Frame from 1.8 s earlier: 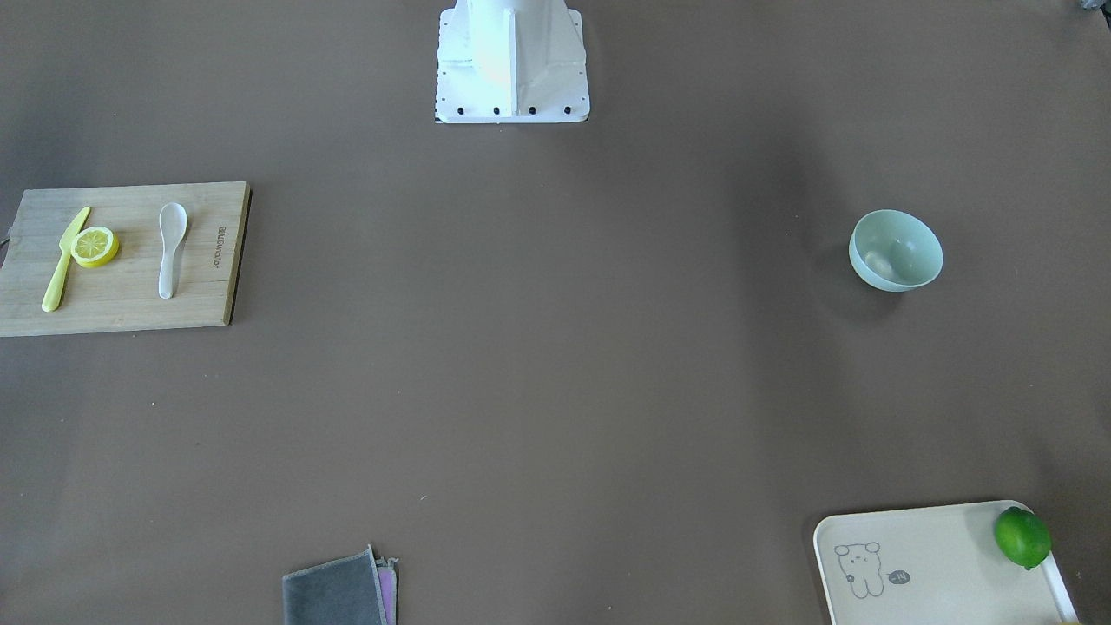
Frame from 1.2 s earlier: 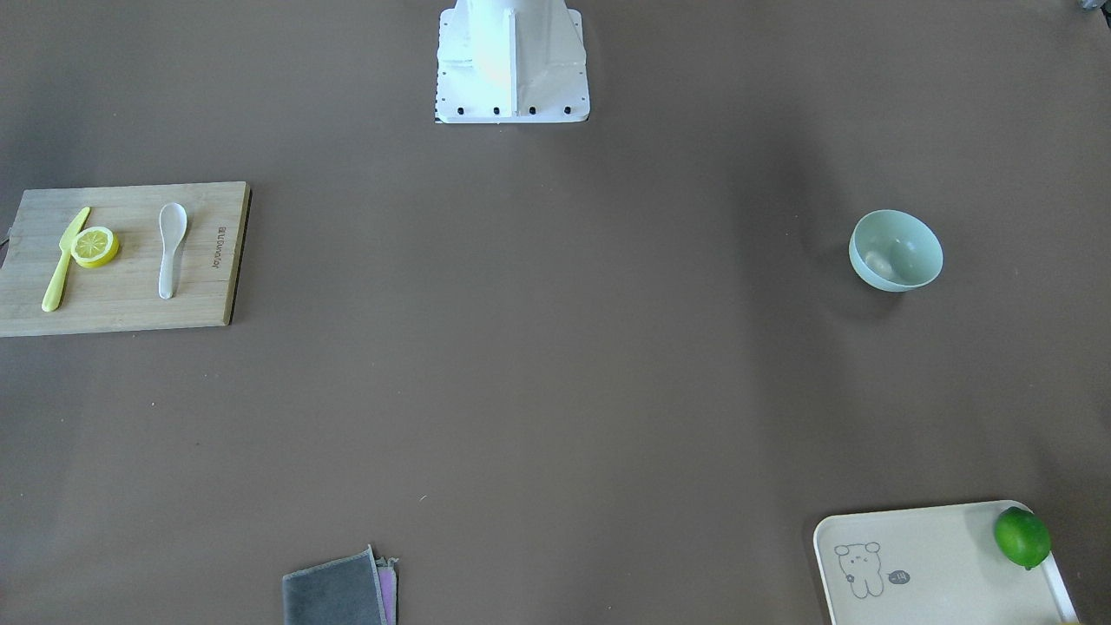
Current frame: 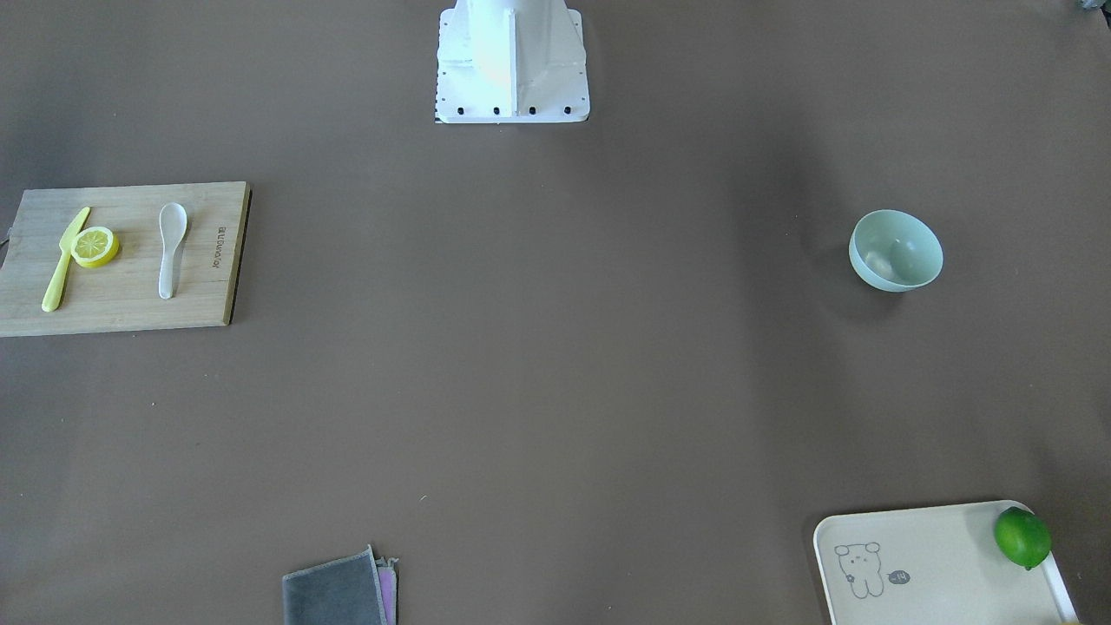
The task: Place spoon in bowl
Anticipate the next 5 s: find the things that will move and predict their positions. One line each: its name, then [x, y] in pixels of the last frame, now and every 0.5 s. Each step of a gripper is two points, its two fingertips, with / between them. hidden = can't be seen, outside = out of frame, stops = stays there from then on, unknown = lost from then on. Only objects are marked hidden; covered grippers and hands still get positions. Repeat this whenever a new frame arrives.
robot's left gripper: outside outside outside outside outside outside/[1075, 263] [1031, 294]/[977, 282] [970, 289]/[920, 276] [955, 283]/[907, 271] [948, 267]/[907, 256] [923, 262]/[917, 260]
robot's right gripper: outside outside outside outside outside outside [1, 278]/outside [40, 285]/outside [65, 288]/outside stops

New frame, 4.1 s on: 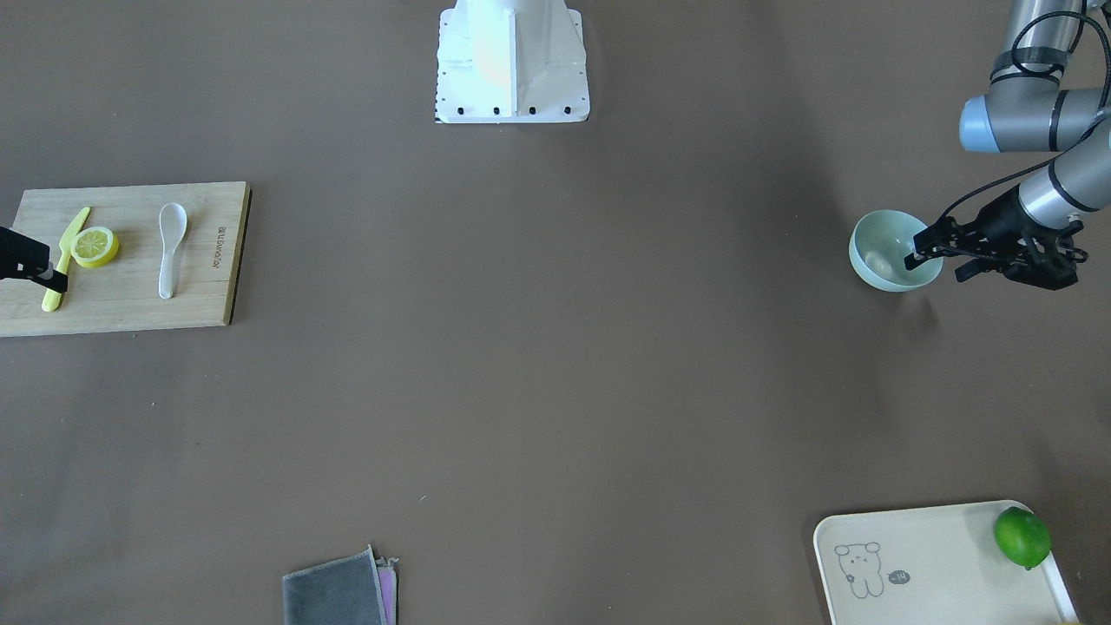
pale green bowl: [896, 250] [892, 250] [889, 250] [855, 273] [787, 301] [650, 308] [546, 314] [535, 319] stops
robot's left gripper: [953, 280]/[905, 268] [943, 266]/[908, 256] [919, 261]/[917, 261] [890, 280]/[888, 280] [802, 314]/[799, 314] [653, 313]/[650, 313] [580, 310]/[577, 310] [567, 311]/[565, 311] [580, 300]/[543, 304] [609, 299]/[548, 298] [635, 309]/[573, 307]
robot's right gripper: [66, 288]/outside [69, 288]/outside [72, 286]/[3, 308] [127, 274]/[57, 293] [142, 278]/[71, 290] [123, 268]/[53, 275] [121, 260]/[52, 266] [138, 255]/[71, 259] [151, 252]/[85, 255] [172, 255]/[106, 258] [180, 256]/[114, 259]

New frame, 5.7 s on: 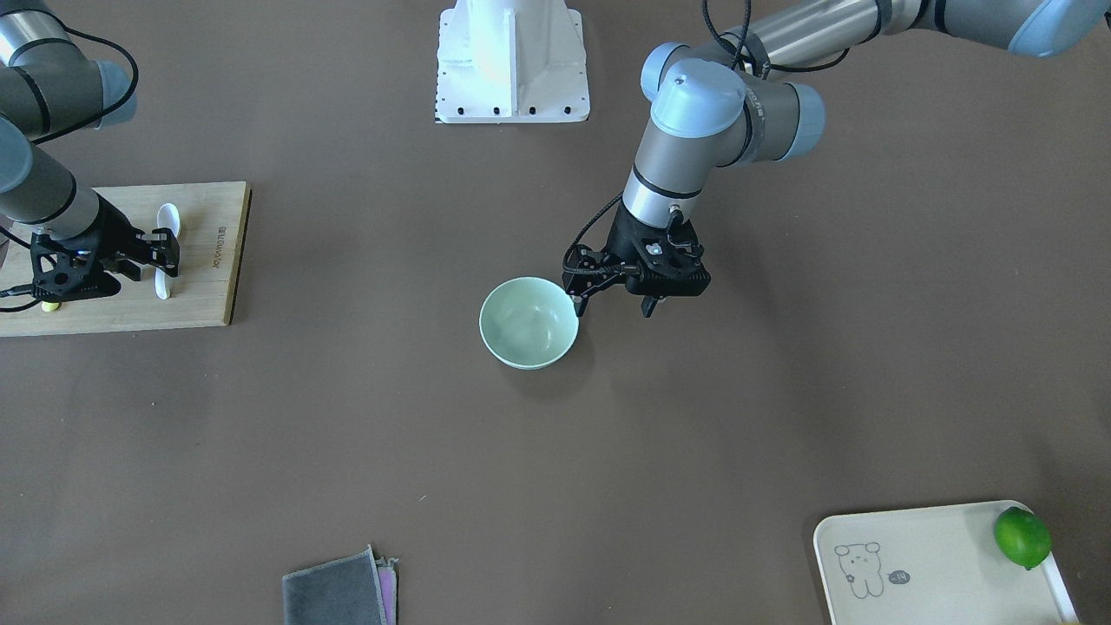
white spoon: [167, 245] [167, 245] [168, 245] [170, 245] [172, 245] [172, 245] [172, 245] [178, 232] [184, 220] [265, 238] [364, 264]
robot's left gripper: [640, 313]/[578, 311] [643, 313]/[581, 312] [642, 313]/[581, 312] [643, 313]/[581, 312] [642, 313]/[580, 312] [641, 313]/[580, 312] [642, 313]/[581, 312] [674, 317]/[611, 313] [833, 354]/[764, 350] [996, 365]/[919, 364] [1091, 328]/[1017, 329]
robot's right gripper: [175, 270]/[136, 274] [174, 267]/[155, 269] [172, 267]/[160, 268] [181, 265]/[154, 267] [185, 264]/[147, 266] [188, 263]/[151, 265] [180, 264]/[162, 265] [181, 254]/[169, 255] [205, 241]/[192, 242] [264, 252]/[251, 254] [366, 277]/[353, 280]

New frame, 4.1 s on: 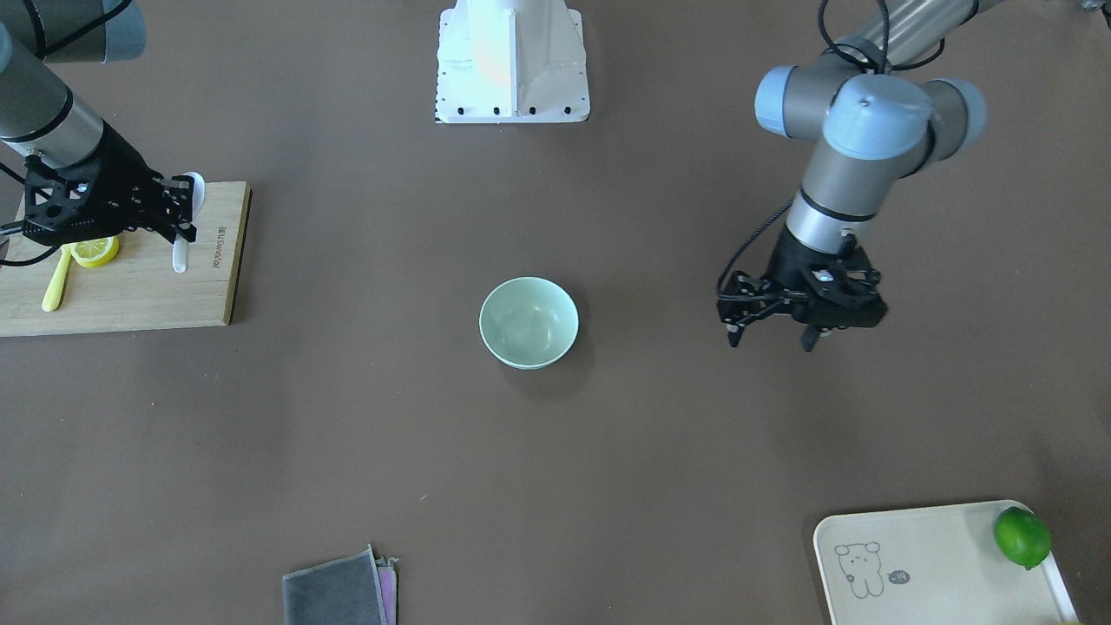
white spoon: [186, 217] [285, 243] [383, 269] [482, 295] [533, 328] [536, 336] [533, 340] stops
robot's left gripper: [866, 360]/[795, 356] [1019, 363]/[942, 362] [1108, 319]/[1033, 319] outside/[1079, 288] outside/[1081, 285] outside/[1082, 291] outside/[1081, 292] outside/[1082, 290] outside/[1107, 284] outside outside
robot's right gripper: [214, 243]/[202, 245] [282, 254]/[269, 256] [388, 284]/[376, 287] [491, 318]/[479, 321] [543, 354]/[531, 356] [550, 356]/[538, 358] [544, 359]/[531, 361] [571, 342]/[511, 355] [460, 338]/[385, 353] [196, 343]/[109, 363] outside

